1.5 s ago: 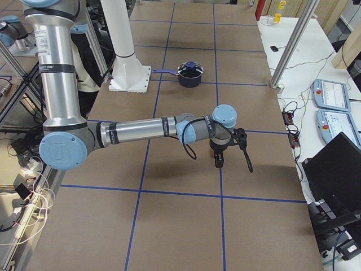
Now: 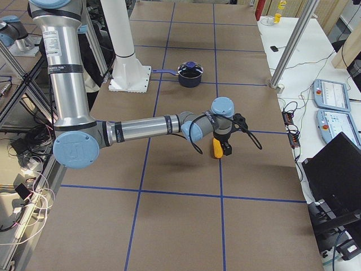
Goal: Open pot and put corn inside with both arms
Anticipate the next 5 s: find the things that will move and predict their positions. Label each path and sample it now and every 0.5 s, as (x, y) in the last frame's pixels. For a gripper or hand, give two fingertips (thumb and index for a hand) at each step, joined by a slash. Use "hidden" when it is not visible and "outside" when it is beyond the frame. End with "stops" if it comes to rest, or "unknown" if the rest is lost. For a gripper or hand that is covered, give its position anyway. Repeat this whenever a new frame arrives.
yellow corn cob: (218, 147) (218, 147) (218, 147) (218, 147) (218, 147) (218, 147) (218, 147) (218, 147) (218, 147) (218, 147) (222, 138)
left gripper: outside outside outside outside outside outside outside outside outside (207, 6)/(213, 10) (205, 17)/(212, 22)
right gripper: (227, 155)/(218, 146) (228, 145)/(216, 137) (229, 136)/(215, 128) (229, 136)/(214, 129) (229, 139)/(213, 132) (228, 141)/(212, 135) (227, 143)/(212, 137) (226, 146)/(212, 140) (225, 148)/(212, 142) (223, 144)/(216, 141) (228, 135)/(221, 132)
human hand on the left: outside outside (71, 81)/(75, 86) (69, 74)/(74, 79) (69, 70)/(74, 76) (68, 69)/(74, 73) (68, 67)/(74, 71) stops

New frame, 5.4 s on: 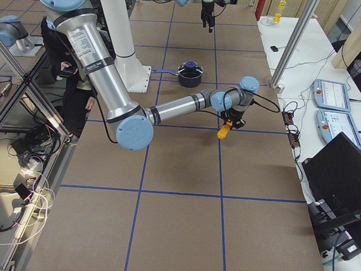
yellow corn cob: (225, 130) (226, 127) (227, 123) (227, 121) (227, 121) (227, 122) (227, 122) (228, 121) (227, 114) (223, 98) (220, 82)
glass lid with blue knob: (191, 69) (191, 69) (191, 69) (191, 69) (191, 69) (191, 69) (191, 68) (191, 67) (191, 61) (190, 50) (190, 39)
left gripper: (204, 28)/(211, 33) (199, 38)/(206, 44) (194, 48)/(201, 55) (190, 57)/(197, 64) (190, 60)/(196, 65) (189, 62)/(195, 67) (189, 64)/(194, 68) (189, 62)/(193, 65) (189, 57)/(192, 59) (189, 46)/(192, 48) (189, 35)/(191, 37)
right gripper: (232, 128)/(225, 124) (233, 125)/(226, 121) (234, 122)/(228, 117) (235, 120)/(228, 115) (235, 120)/(228, 116) (235, 121)/(228, 116) (235, 121)/(229, 116) (235, 120)/(229, 115) (234, 113)/(228, 109) (230, 98)/(226, 94) (227, 83)/(223, 78)

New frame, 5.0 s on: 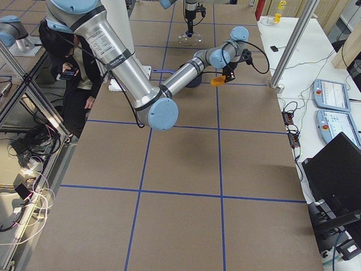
yellow corn cob: (219, 81) (211, 74) (203, 68) (195, 61) (193, 66) (192, 70) (190, 74) stops
glass lid with blue knob: (190, 38) (191, 35) (192, 31) (192, 28) (192, 28) (192, 28) (192, 29) (194, 31) (195, 34) (197, 37) (197, 37)
left gripper: (189, 34)/(191, 37) (190, 31)/(192, 33) (191, 27)/(193, 30) (192, 24)/(193, 26) (192, 24)/(193, 26) (192, 24)/(193, 26) (191, 25)/(193, 27) (192, 27)/(194, 29) (194, 30)/(196, 32) (196, 32)/(197, 34) (196, 32)/(198, 35)
right gripper: (227, 82)/(223, 77) (217, 76)/(214, 71) (208, 69)/(205, 65) (199, 63)/(197, 58) (196, 68)/(195, 63) (200, 69)/(198, 63) (203, 69)/(201, 63) (210, 78)/(206, 71) (218, 90)/(212, 82) (225, 102)/(218, 93) (225, 102)/(218, 93)

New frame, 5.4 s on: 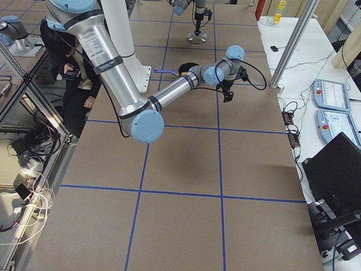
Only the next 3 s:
right gripper: (225, 102)/(218, 94) (227, 105)/(220, 96) (223, 124)/(218, 115) (218, 144)/(216, 135) (216, 157)/(215, 148) (216, 162)/(215, 152) (215, 167)/(215, 156)

